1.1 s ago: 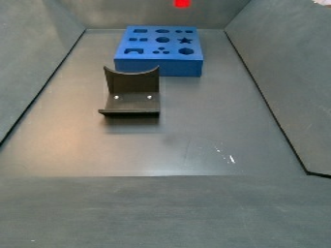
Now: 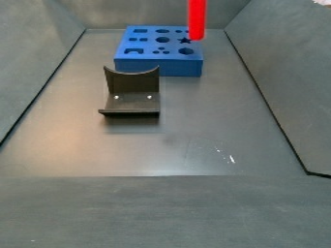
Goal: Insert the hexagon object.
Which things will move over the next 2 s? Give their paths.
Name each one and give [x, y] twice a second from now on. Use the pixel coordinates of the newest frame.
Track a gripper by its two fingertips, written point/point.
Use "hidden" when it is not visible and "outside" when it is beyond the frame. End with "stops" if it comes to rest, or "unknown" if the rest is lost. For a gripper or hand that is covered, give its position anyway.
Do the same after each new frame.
red hexagonal peg: [197, 11] [195, 18] [189, 26] [189, 28] [190, 31]
robot gripper: outside outside [181, 4]/[199, 5] [181, 13]/[200, 15] [181, 22]/[200, 25]

